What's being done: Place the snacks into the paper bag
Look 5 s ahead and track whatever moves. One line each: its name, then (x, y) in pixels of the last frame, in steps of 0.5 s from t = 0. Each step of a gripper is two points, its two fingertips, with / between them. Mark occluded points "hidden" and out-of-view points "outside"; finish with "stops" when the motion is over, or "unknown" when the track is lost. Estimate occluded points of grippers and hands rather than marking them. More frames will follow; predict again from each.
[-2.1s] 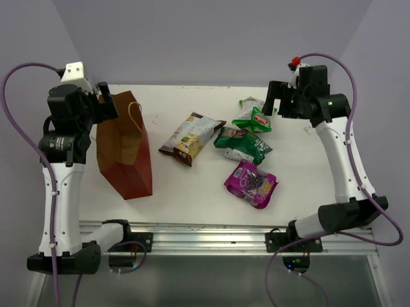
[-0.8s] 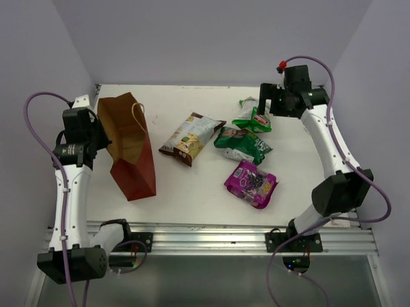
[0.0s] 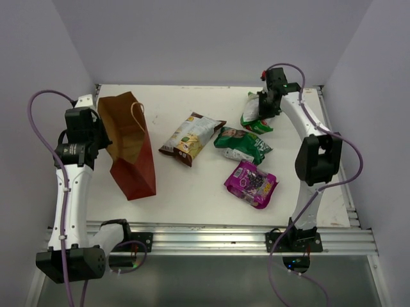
bright green and white chips bag: (257, 114) (208, 57) (107, 68) (112, 93) (135, 138) (134, 138) (134, 142) (133, 146) stops
robot's right gripper: (261, 118)/(261, 118) (221, 62)/(221, 62) (122, 87)/(122, 87) (134, 112)/(134, 112) (147, 146)/(147, 146) (126, 120)/(139, 123) (139, 124)/(155, 121) (195, 96)/(214, 96) (209, 124)/(227, 122) (210, 138)/(225, 135) (220, 148)/(220, 148)

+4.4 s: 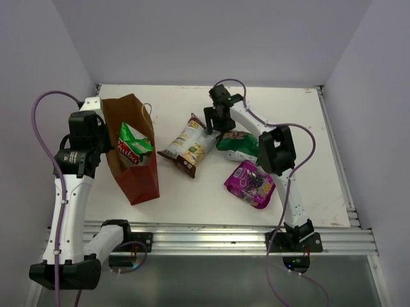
dark green snack bag: (243, 147) (239, 143) (235, 138) (221, 131) (221, 134) (225, 135) (230, 145) (231, 154) (211, 96) (148, 63) (132, 77)
brown, white and yellow chips bag: (191, 145) (192, 137) (193, 129) (203, 110) (204, 117) (201, 115) (207, 114) (213, 116) stops
robot's left gripper: (105, 140)/(105, 140) (104, 140)/(104, 140) (105, 140)/(105, 140) (105, 140)/(105, 140) (108, 139)/(108, 139) (108, 139)/(108, 139) (108, 138)/(108, 138) (110, 137)/(110, 137) (112, 135)/(112, 135) (113, 135)/(113, 135) (115, 135)/(115, 135)
robot's right gripper: (210, 134)/(225, 131) (217, 144)/(221, 143) (222, 139)/(222, 139) (222, 101)/(222, 101) (217, 111)/(231, 109) (213, 111)/(227, 108) (226, 128)/(239, 125) (248, 151)/(248, 151) (216, 69)/(216, 69) (161, 28)/(161, 28) (141, 38)/(141, 38)

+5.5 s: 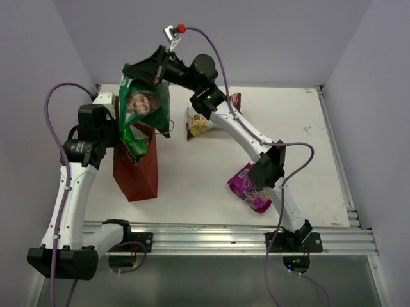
bright green and white chips bag: (135, 145) (135, 145) (132, 147) (132, 147) (134, 146) (136, 147) (135, 146) (132, 148) (129, 152) stops
dark green snack bag: (145, 102) (145, 119) (138, 112) (134, 103) (132, 96) (144, 121) (153, 130) (152, 127) (149, 133) stops
brown, white and yellow chips bag: (215, 116) (215, 116) (215, 116) (215, 116) (215, 116) (215, 116) (215, 116) (215, 116) (214, 117) (213, 120) (223, 115)
robot's left gripper: (116, 135)/(116, 135) (115, 135)/(115, 135) (115, 136)/(115, 136) (115, 136)/(115, 136) (116, 136)/(116, 136) (116, 136)/(116, 136) (116, 135)/(116, 135) (108, 139)/(108, 139) stops
robot's right gripper: (123, 72)/(123, 72) (117, 99)/(117, 99) (117, 79)/(117, 79) (118, 67)/(118, 67) (119, 56)/(119, 56) (124, 108)/(124, 108) (138, 103)/(147, 99) (192, 78)/(212, 74) (227, 110)/(246, 108) (227, 128)/(240, 129) (234, 125)/(234, 125)

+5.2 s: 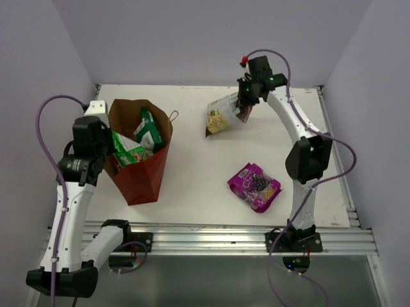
red-brown paper bag: (138, 150) (137, 150) (137, 151) (135, 152) (133, 153) (132, 155) (131, 155) (130, 155) (128, 154) stops
bright green and white chips bag: (129, 152) (129, 153) (129, 155) (126, 158) (123, 159) (120, 160) (118, 160) (116, 160) stops
brown, white and yellow chips bag: (228, 113) (186, 75) (136, 130) (132, 135) (126, 137) stops
purple candy bag: (255, 187) (255, 187) (255, 187) (255, 187) (255, 187) (255, 187) (255, 187) (255, 187) (255, 188) (254, 185) (238, 155)
robot's left gripper: (107, 140)/(107, 140) (109, 140)/(109, 140) (109, 141)/(109, 141) (106, 142)/(106, 142) (104, 144)/(104, 144) (109, 141)/(109, 141) (110, 140)/(110, 140) (79, 142)/(80, 142) (63, 172)/(88, 156) (86, 170)/(89, 167) (89, 163)/(89, 163)
robot's right gripper: (237, 105)/(238, 105) (192, 58)/(192, 58) (157, 127)/(157, 127) (144, 142)/(144, 142) (139, 153)/(139, 152) (136, 166)/(141, 158) (147, 130)/(165, 109) (224, 144)/(246, 135) (237, 169)/(258, 164) (246, 176)/(249, 175) (237, 142)/(238, 142)

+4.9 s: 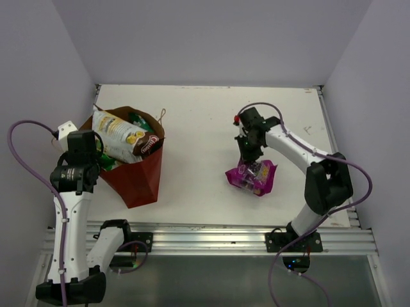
red-brown paper bag: (126, 154) (126, 154) (127, 156) (127, 156) (128, 156) (128, 155) (128, 155) (129, 154) (152, 146) (184, 145) (207, 151)
bright green and white chips bag: (113, 160) (113, 160) hidden hidden hidden hidden hidden hidden (132, 143) (164, 141) (186, 145)
dark green snack bag: (142, 130) (142, 131) (150, 139) (152, 141) (152, 140) (152, 137) (151, 136) (152, 134) (175, 128) (206, 130) (228, 134)
brown, white and yellow chips bag: (126, 136) (125, 136) (120, 134) (119, 133) (119, 133) (120, 132) (120, 132) (121, 131) (146, 122) (179, 120) (202, 126)
purple candy bag: (252, 177) (179, 76) (125, 146) (130, 147) (132, 149) (132, 149) (132, 149) (134, 149) (155, 143) (183, 145) (209, 150)
robot's left gripper: (88, 165)/(88, 165) (92, 160)/(92, 160) (92, 161)/(92, 161) (93, 161)/(93, 161) (94, 159)/(94, 159) (94, 159)/(94, 159) (95, 158)/(95, 158) (97, 155)/(97, 155) (127, 147)/(127, 147) (162, 145)/(162, 145) (182, 151)/(182, 151)
robot's right gripper: (243, 164)/(244, 163) (169, 56)/(170, 56) (116, 136)/(116, 135) (120, 142)/(120, 142) (121, 138)/(132, 129) (150, 96)/(163, 90) (147, 119)/(158, 114) (155, 130)/(155, 130) (177, 124)/(177, 123) (211, 120)/(211, 120) (231, 132)/(231, 132)

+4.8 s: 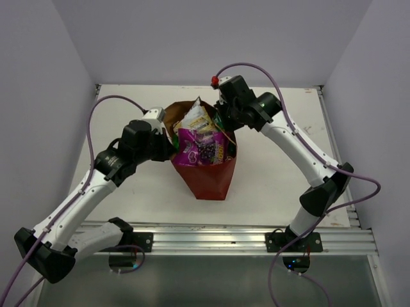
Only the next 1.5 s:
red-brown paper bag: (202, 148) (213, 153) (219, 156) (219, 156)
bright green and white chips bag: (182, 145) (192, 146) (198, 146) (198, 146)
dark green snack bag: (224, 133) (234, 136) (240, 138) (240, 138)
brown, white and yellow chips bag: (196, 123) (209, 129) (217, 133) (217, 133)
purple candy bag: (201, 148) (218, 153) (229, 155) (229, 155)
robot's left gripper: (175, 149)/(175, 149) (182, 142)/(193, 144) (155, 87)/(177, 88) (136, 78)/(160, 77)
robot's right gripper: (225, 126)/(226, 126) (225, 132)/(240, 126) (256, 97)/(281, 93) (296, 91)/(329, 88)

